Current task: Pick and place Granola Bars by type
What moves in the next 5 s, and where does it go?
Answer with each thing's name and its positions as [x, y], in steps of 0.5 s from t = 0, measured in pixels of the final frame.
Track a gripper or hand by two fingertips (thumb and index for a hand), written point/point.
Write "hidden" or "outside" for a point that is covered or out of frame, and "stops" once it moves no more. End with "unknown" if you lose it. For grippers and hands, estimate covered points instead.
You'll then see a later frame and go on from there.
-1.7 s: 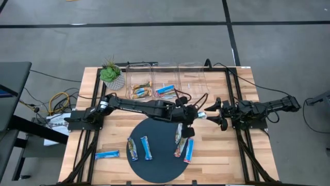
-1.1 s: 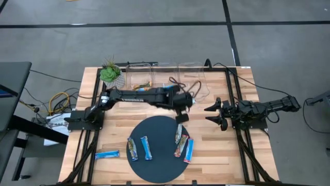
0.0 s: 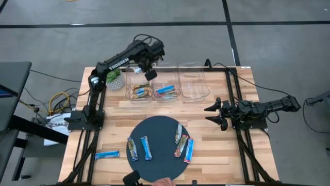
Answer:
white and teal granola bar: [143, 68] [141, 70] [140, 76] [141, 83] stops
human hand: [154, 185]/[152, 183] [150, 185]/[149, 181] [146, 185]/[145, 179] [142, 185]/[140, 178] [140, 184]/[138, 176] [139, 184]/[136, 177] [137, 185]/[134, 179] outside outside outside outside
robot's left gripper: [145, 68]/[146, 69] [142, 68]/[143, 69] [141, 78]/[141, 79] [141, 84]/[141, 85] [143, 82]/[143, 83] [144, 83]/[144, 85] [143, 78]/[144, 82] [146, 78]/[147, 81] [157, 99]/[157, 103] [159, 118]/[159, 122] [160, 118]/[161, 122]

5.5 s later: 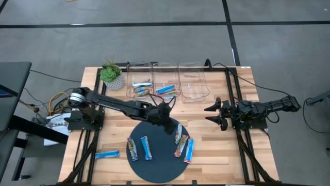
white and gold granola bar: [178, 133] [178, 133] [178, 133] [178, 133] [178, 133] [177, 133] [176, 133] [175, 132] [175, 133] [176, 134] [170, 124]
robot's left gripper: [171, 120]/[173, 123] [184, 129]/[187, 131] [178, 128]/[182, 130] [173, 128]/[180, 132] [175, 131]/[182, 135] [173, 129]/[180, 133] [172, 129]/[177, 133] [174, 130]/[175, 132] [174, 131]/[175, 132] [177, 132]/[178, 132] [178, 128]/[178, 129]

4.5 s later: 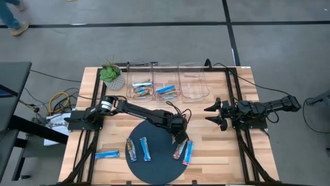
white and gold granola bar: [176, 134] [170, 124] [165, 113] [160, 103] [157, 91] [153, 79] [149, 75] [146, 78] [144, 84] [141, 89] [140, 91]
robot's left gripper: [177, 132]/[178, 132] [178, 128]/[178, 129] [167, 114]/[168, 115] [163, 102]/[163, 102] [161, 91]/[161, 92] [156, 80]/[156, 80] [152, 74]/[152, 74] [141, 77]/[141, 78] [138, 86]/[138, 86] [141, 90]/[141, 90] [143, 89]/[143, 91]

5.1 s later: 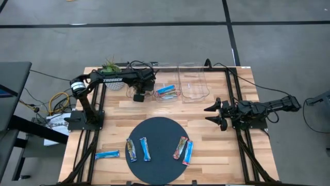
robot's left gripper: [143, 89]/[143, 91] [142, 84]/[142, 87] [145, 80]/[146, 84] [158, 94]/[159, 98] [164, 112]/[166, 114] [174, 128]/[176, 130] [176, 136]/[179, 138] [180, 145]/[183, 148] [177, 147]/[182, 153] stops

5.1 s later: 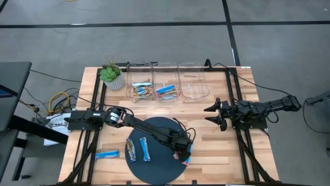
red and gold granola bar: [180, 148] [179, 147] [182, 143] [185, 139] [184, 130] [180, 117] [174, 101] [168, 88] stops
robot's left gripper: [177, 147]/[181, 152] [179, 148]/[180, 150] [183, 150]/[184, 150] [189, 144]/[189, 145] [186, 130]/[186, 131] [182, 119]/[182, 120] [176, 104]/[177, 106] [168, 86]/[168, 87] [165, 81]/[166, 82] [166, 81]/[166, 82] [166, 84]/[166, 85]

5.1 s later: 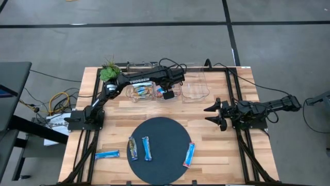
robot's left gripper: [166, 84]/[166, 85] [166, 85]/[166, 86] [170, 86]/[170, 87] [177, 101]/[177, 103] [177, 127]/[178, 128] [165, 135]/[165, 136] [168, 134]/[168, 136] [159, 134]/[159, 135] [136, 135]/[136, 136] [121, 138]/[121, 141] [113, 138]/[113, 144]

